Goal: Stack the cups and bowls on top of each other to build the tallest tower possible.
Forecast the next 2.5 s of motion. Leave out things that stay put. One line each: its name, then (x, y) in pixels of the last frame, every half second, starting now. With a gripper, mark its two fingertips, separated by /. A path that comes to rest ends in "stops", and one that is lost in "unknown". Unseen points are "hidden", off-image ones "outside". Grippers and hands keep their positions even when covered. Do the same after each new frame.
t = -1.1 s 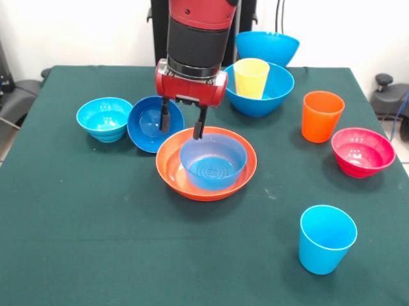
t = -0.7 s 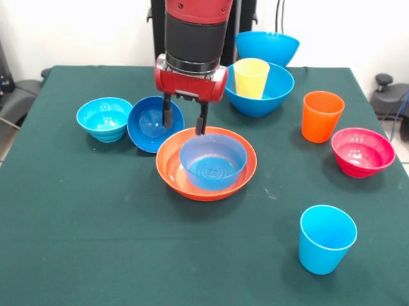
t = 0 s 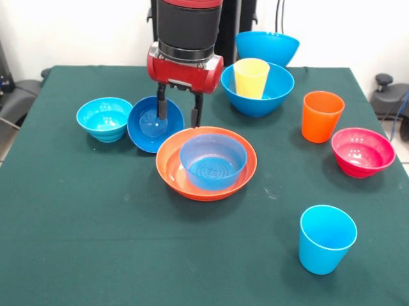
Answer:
gripper: (193, 127)/(169, 121) (198, 126)/(174, 120) (216, 125)/(192, 118) (254, 124)/(228, 118) (282, 137)/(254, 131) (287, 158)/(257, 150)

